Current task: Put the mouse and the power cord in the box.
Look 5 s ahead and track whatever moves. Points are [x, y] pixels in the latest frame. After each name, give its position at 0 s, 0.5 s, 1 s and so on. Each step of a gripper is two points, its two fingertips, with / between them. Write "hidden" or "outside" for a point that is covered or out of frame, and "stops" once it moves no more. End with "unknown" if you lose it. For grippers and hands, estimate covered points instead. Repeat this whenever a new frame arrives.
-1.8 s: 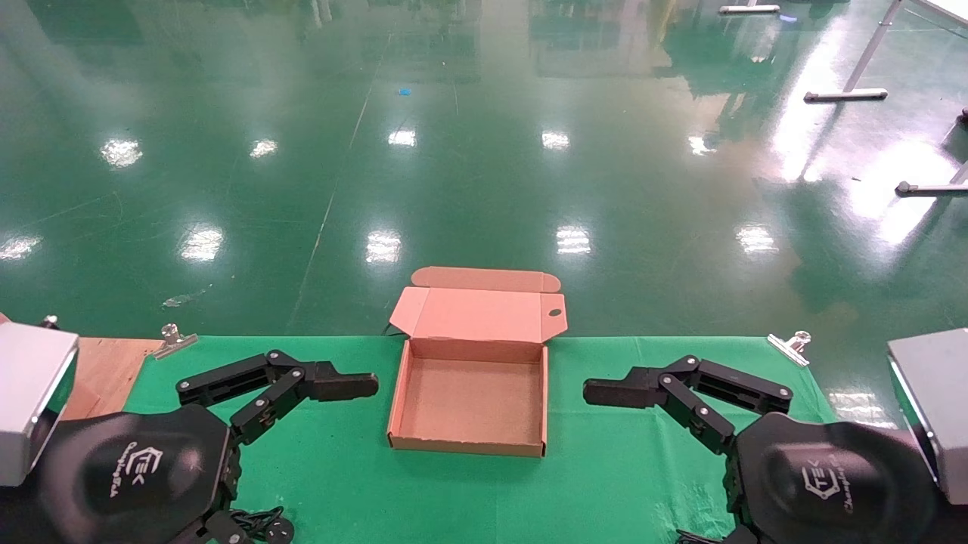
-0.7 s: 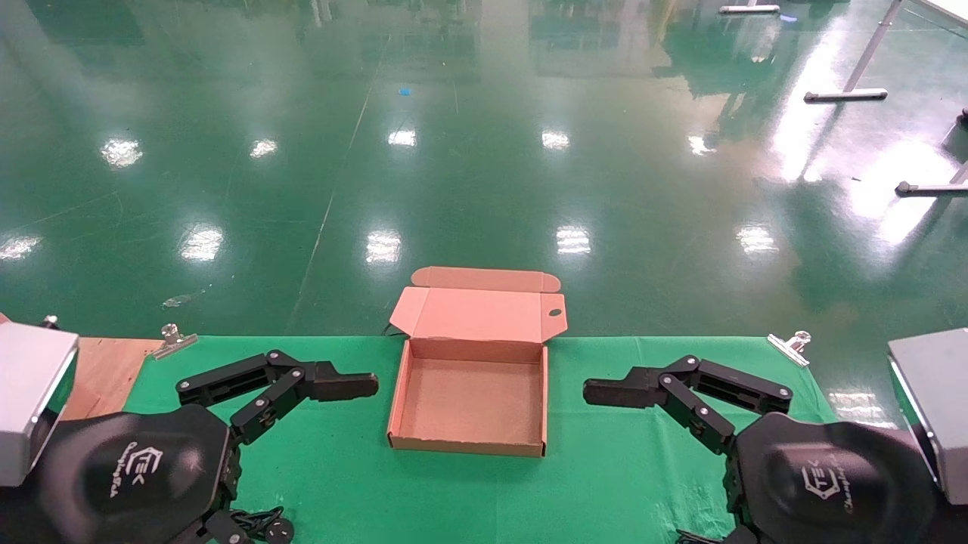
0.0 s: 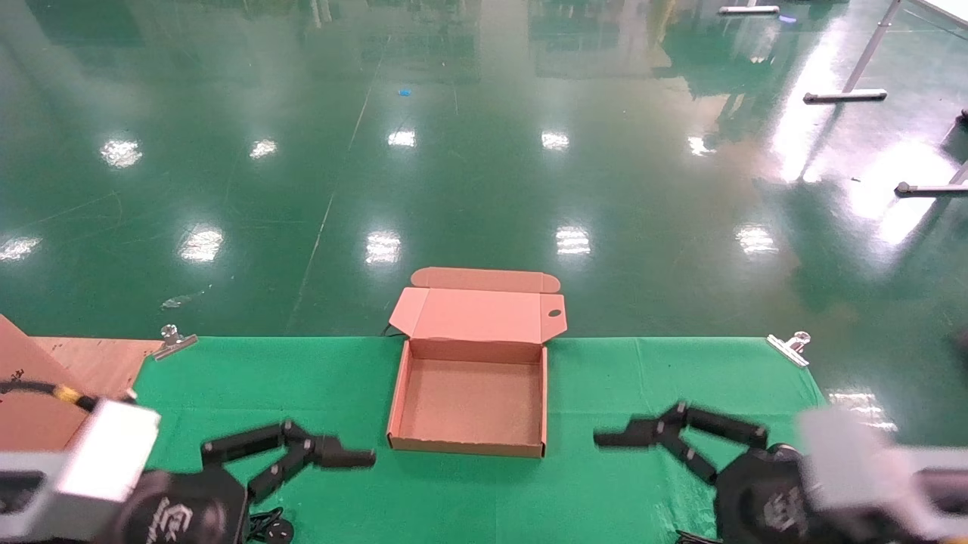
black bundled power cord: [242, 527] [242, 527] [242, 527] [242, 527] [242, 527] [242, 527] [242, 528] [245, 531] [245, 503] [270, 396] [344, 281]
black wired mouse: [788, 471] [788, 471] [788, 471] [788, 471] [788, 471] [788, 471] [788, 471] [788, 471] [772, 471] [669, 424] [523, 347]
robot's left gripper: outside/[362, 477] outside/[315, 514] outside/[263, 492] outside/[238, 506] outside/[231, 495] outside/[229, 494] outside/[227, 508] outside/[227, 526] [216, 534]/[221, 517] [247, 409]/[252, 394] [329, 280]/[333, 266]
robot's right gripper: outside/[603, 487] outside/[689, 535] outside/[738, 533] outside/[708, 512] outside/[709, 526] outside/[713, 523] outside/[712, 528] outside/[719, 542] [715, 540]/[712, 532] [644, 401]/[642, 396] [533, 295]/[532, 290]

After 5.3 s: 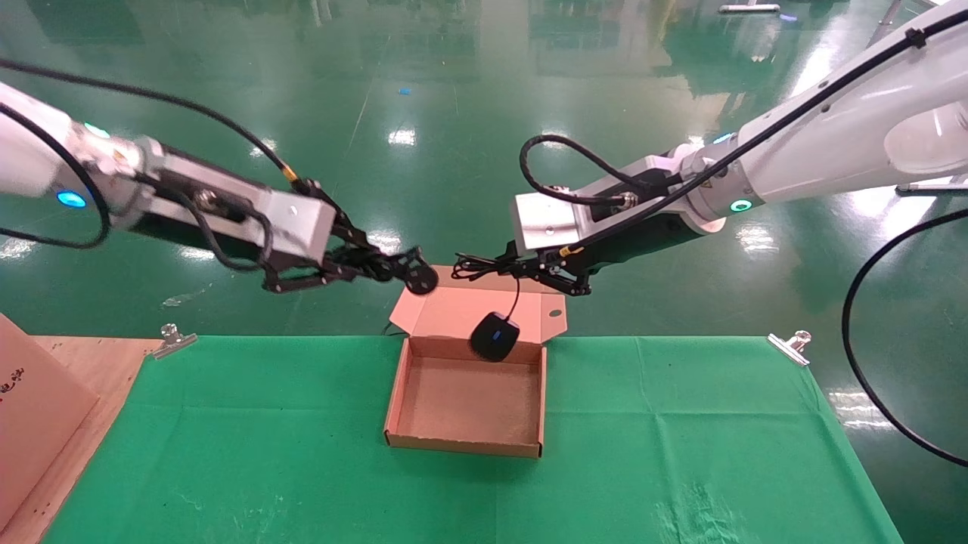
black bundled power cord: [383, 267] [439, 276] [468, 354] [473, 384] stops
black wired mouse: [493, 337] [551, 311] [570, 354] [561, 365] [548, 379] [485, 374] [428, 408] [447, 401] [443, 405] stops
robot's left gripper: [359, 284]/[363, 271] [431, 292]/[435, 280] [465, 358]/[469, 348] [463, 375]/[468, 364] [444, 363]/[450, 338] [337, 319]/[335, 268] [263, 310]/[251, 243] [259, 313]/[244, 244] [259, 313]/[245, 244] [280, 319]/[263, 247] [315, 341]/[294, 262]
robot's right gripper: [516, 284]/[514, 279] [529, 264]/[529, 259] [558, 289]/[557, 283] [562, 307]/[561, 301] [534, 312]/[533, 306] [476, 323]/[475, 318] [442, 355]/[442, 350] [468, 357]/[468, 352] [468, 361]/[469, 350] [462, 390]/[468, 358] [457, 423]/[476, 368]

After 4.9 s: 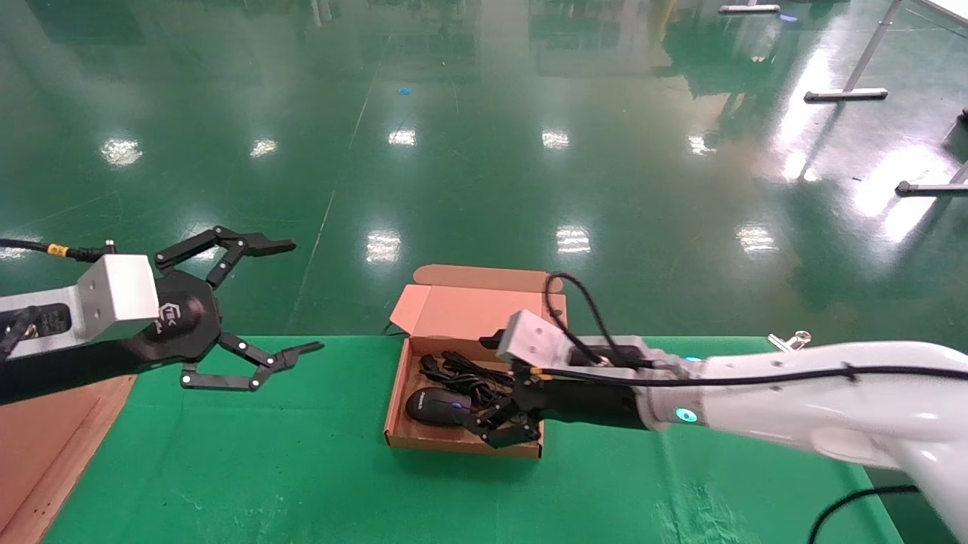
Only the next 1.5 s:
robot's left gripper: [311, 337]/[291, 259] [337, 378]/[319, 289] [355, 457]/[346, 346] outside/[363, 407]
robot's right gripper: [457, 420]/[474, 367] [475, 436]/[499, 367] [528, 478]/[546, 383] outside/[597, 436]

